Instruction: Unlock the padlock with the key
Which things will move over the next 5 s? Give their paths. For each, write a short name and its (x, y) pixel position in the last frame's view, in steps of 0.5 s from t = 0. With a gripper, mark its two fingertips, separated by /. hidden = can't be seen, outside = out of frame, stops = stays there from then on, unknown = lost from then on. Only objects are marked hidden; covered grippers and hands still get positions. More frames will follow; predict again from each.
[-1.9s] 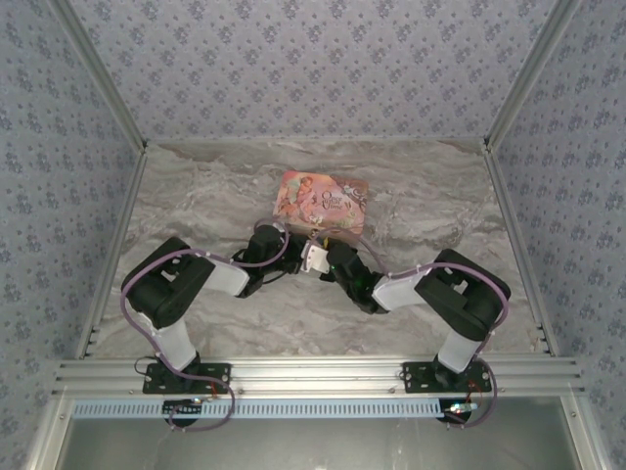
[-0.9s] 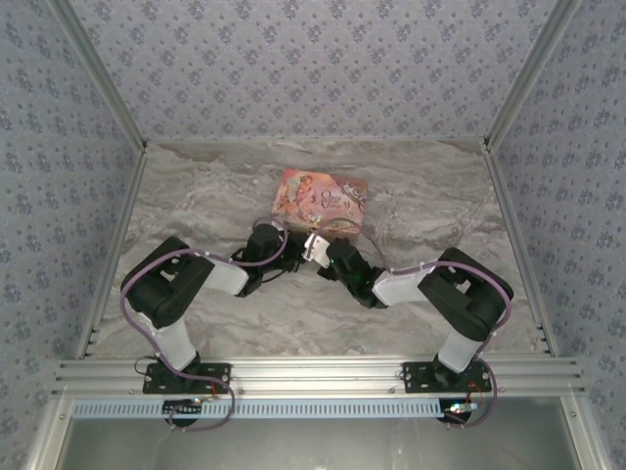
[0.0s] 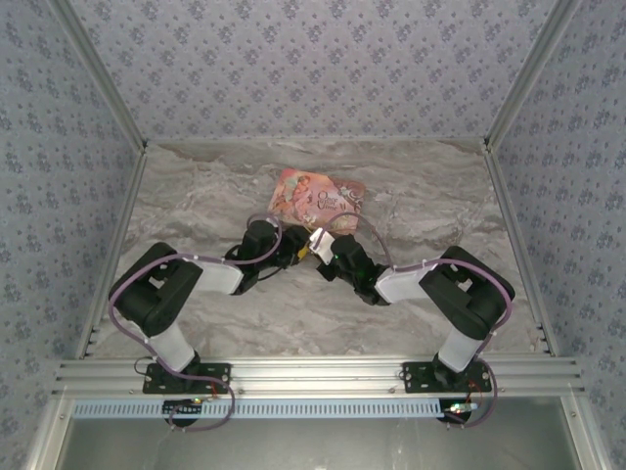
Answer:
robot's right gripper: (318, 249)/(318, 248) (318, 250)/(318, 249) (316, 251)/(316, 251) (316, 251)/(317, 250) (317, 249)/(318, 249) (315, 259)/(324, 248) (314, 264)/(325, 248) (312, 255)/(318, 246) (313, 253)/(316, 248) stops

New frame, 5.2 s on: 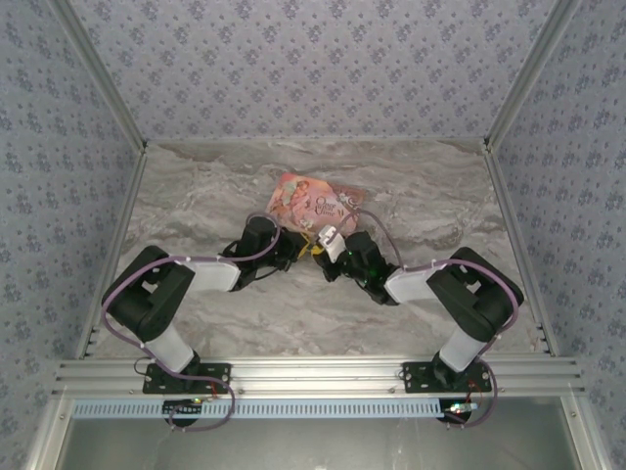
robot's left gripper: (307, 244)/(308, 243) (308, 241)/(308, 240) (308, 243)/(308, 242) (305, 247)/(306, 246) (308, 245)/(309, 244) (311, 245)/(311, 245) (311, 244)/(312, 244) (311, 239)/(312, 238) (311, 236)/(312, 235) (309, 246)/(313, 238) (291, 246)/(298, 236)
robot's right gripper: (314, 250)/(314, 249) (315, 246)/(315, 246) (320, 253)/(328, 245) (315, 265)/(330, 246) (315, 264)/(326, 251) (317, 259)/(323, 250) (318, 253)/(318, 253) (318, 247)/(318, 247) (318, 244)/(319, 244) (324, 250)/(324, 249) (327, 256)/(328, 255)

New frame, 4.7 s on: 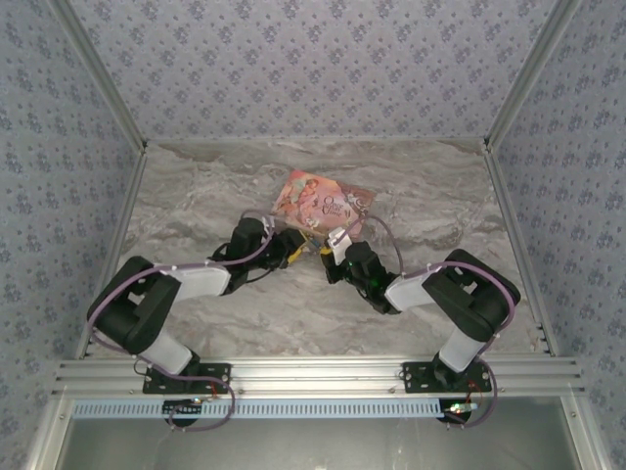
robot's left gripper: (300, 249)/(306, 239) (294, 248)/(301, 239) (312, 253)/(318, 246) (314, 253)/(319, 247) (315, 253)/(319, 249) (314, 252)/(317, 249) (315, 251)/(316, 250) (316, 244)/(317, 243) (321, 238)/(322, 237) stops
robot's right gripper: (324, 250)/(324, 250) (327, 258)/(327, 258) (325, 259)/(326, 258) (324, 258)/(324, 258) (323, 257)/(323, 257) (320, 258)/(321, 258) (317, 263)/(333, 248) (325, 268)/(339, 251) (335, 254)/(342, 246) (330, 249)/(334, 244) (328, 245)/(330, 243)

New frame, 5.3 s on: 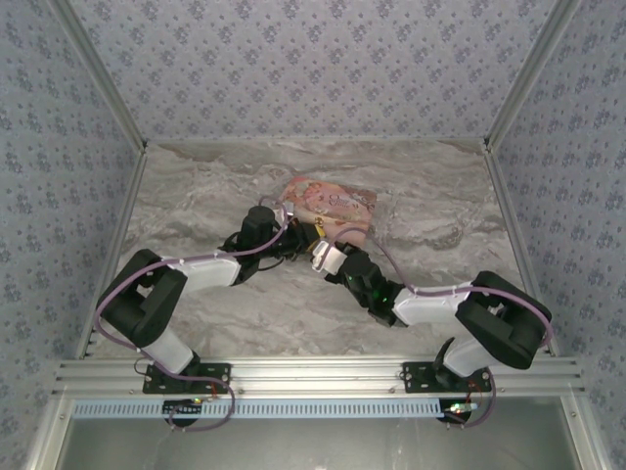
robot's left gripper: (323, 235)/(323, 234) (321, 234)/(322, 233) (323, 235)/(323, 234) (323, 234)/(324, 233) (323, 234)/(323, 233) (315, 239)/(321, 232) (292, 205)/(299, 193) (289, 193)/(296, 180) (286, 195)/(297, 182) (286, 211)/(302, 195) (297, 212)/(311, 196)
robot's right gripper: (329, 243)/(329, 243) (327, 241)/(328, 239) (326, 239)/(326, 239) (325, 238)/(326, 238) (325, 239)/(325, 239) (330, 254)/(330, 253) (334, 257)/(334, 257) (343, 257)/(343, 257) (349, 258)/(366, 264) (357, 245)/(381, 254) (355, 248)/(379, 256)

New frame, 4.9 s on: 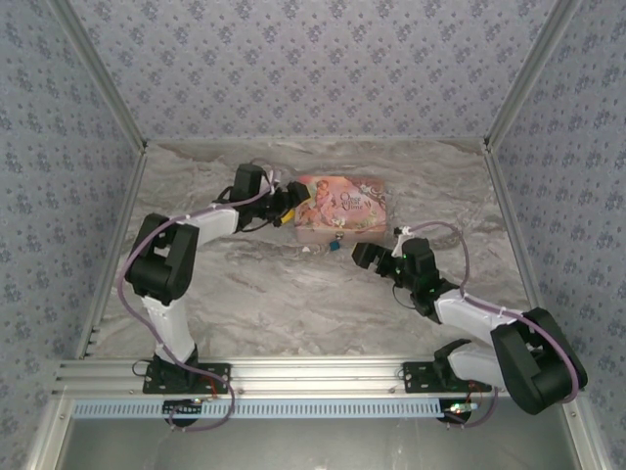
robot's left gripper: (296, 213)/(311, 197) (299, 215)/(313, 200) (299, 223)/(313, 209) (298, 222)/(311, 210) stops
robot's right gripper: (356, 247)/(379, 255) (350, 249)/(371, 255) (338, 238)/(356, 241) (332, 238)/(350, 239) (330, 237)/(344, 238) (332, 239)/(342, 239) (337, 241)/(342, 241) (338, 242)/(342, 243) (339, 245)/(343, 245) (340, 245)/(346, 245) (339, 245)/(348, 244)

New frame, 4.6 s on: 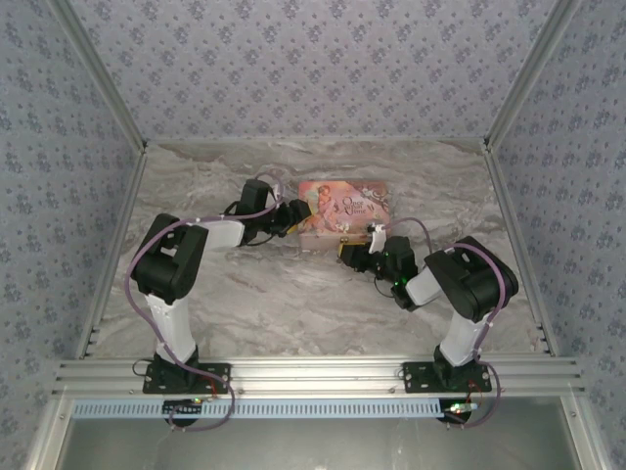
small blue padlock: hidden hidden hidden (340, 251) (344, 252) (348, 251) (354, 248) (350, 244) hidden hidden hidden
robot's right gripper: (340, 245)/(347, 245) (338, 244)/(347, 244) (342, 246)/(344, 246) (344, 247)/(345, 247) (348, 248)/(348, 248) (353, 247)/(353, 247) (360, 241)/(360, 241) (362, 236)/(363, 236) (354, 234)/(366, 237) (347, 235)/(357, 236) (346, 236)/(353, 236)

